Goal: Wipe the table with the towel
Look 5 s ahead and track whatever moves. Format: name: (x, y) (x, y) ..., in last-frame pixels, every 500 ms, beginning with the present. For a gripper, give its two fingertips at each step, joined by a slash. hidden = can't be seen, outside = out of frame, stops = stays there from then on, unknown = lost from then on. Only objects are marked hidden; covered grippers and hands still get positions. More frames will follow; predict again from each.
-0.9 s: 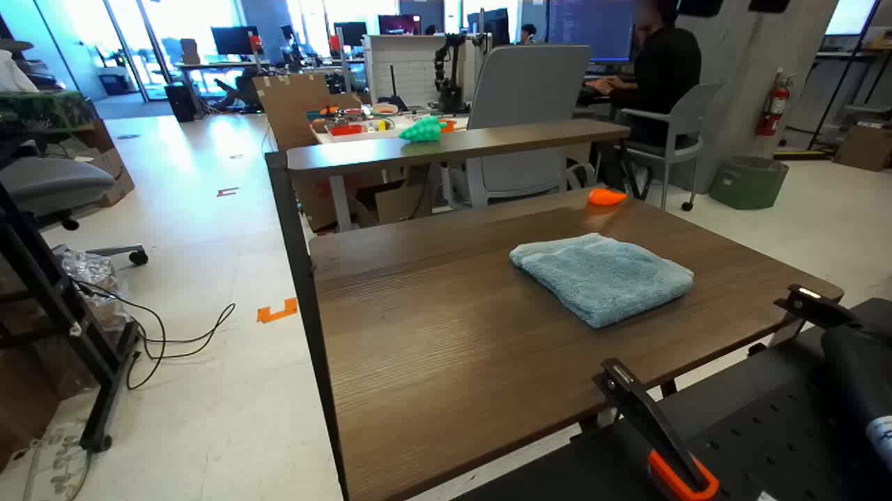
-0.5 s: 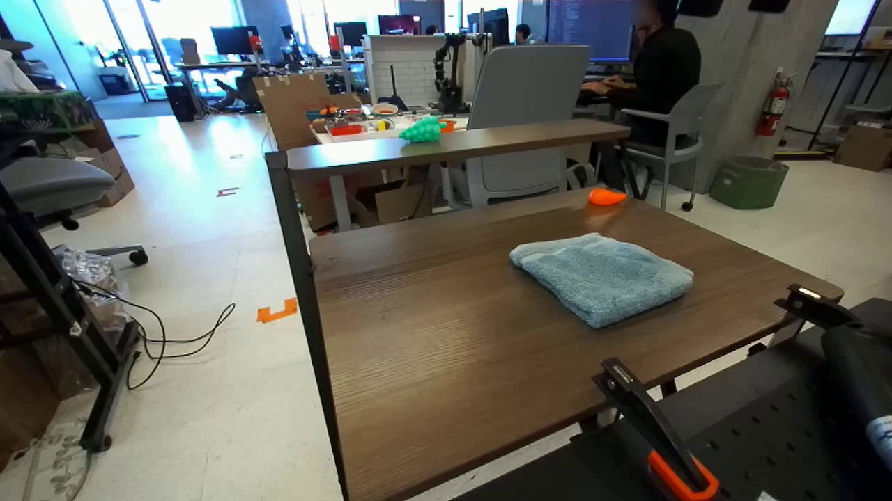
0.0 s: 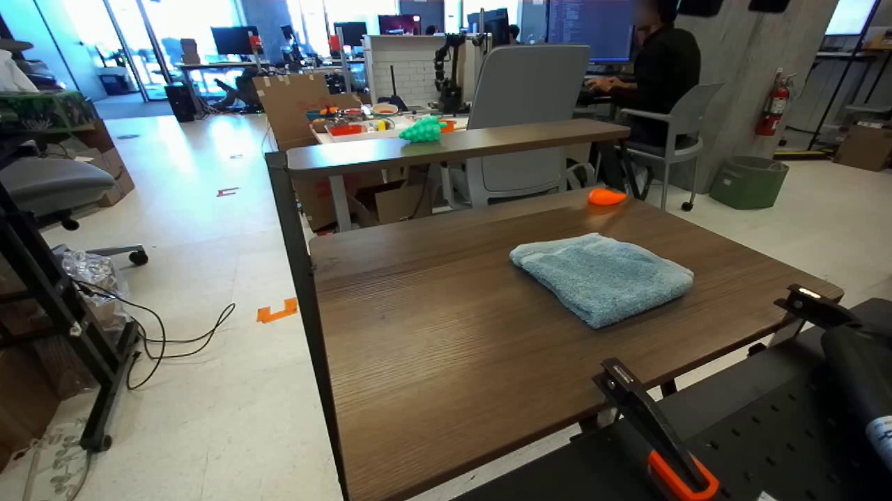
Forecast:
gripper: (766, 9)/(702, 14) (766, 9)/(702, 14) (766, 9)/(702, 14) (766, 9)/(702, 14) (766, 9)/(702, 14) (766, 9)/(702, 14) outside (711, 113)/(634, 103) (729, 152)/(655, 145) (697, 194)/(622, 190) (660, 245)/(587, 242)

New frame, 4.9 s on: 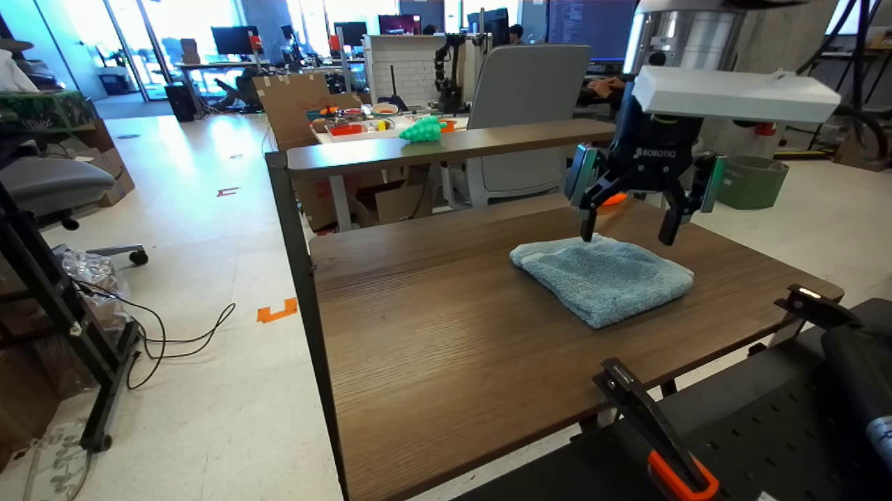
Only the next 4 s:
folded blue towel: (602, 276) (602, 276) (603, 272) (603, 269) (604, 266) (579, 240) (517, 260) (446, 291) (403, 309)
gripper: (662, 241)/(589, 239) (666, 263)/(595, 262) (651, 272)/(581, 264) (634, 297)/(571, 283) (634, 295)/(571, 281) (603, 273)/(547, 259) (561, 256)/(512, 242) (472, 290)/(414, 277) (465, 350)/(390, 355)

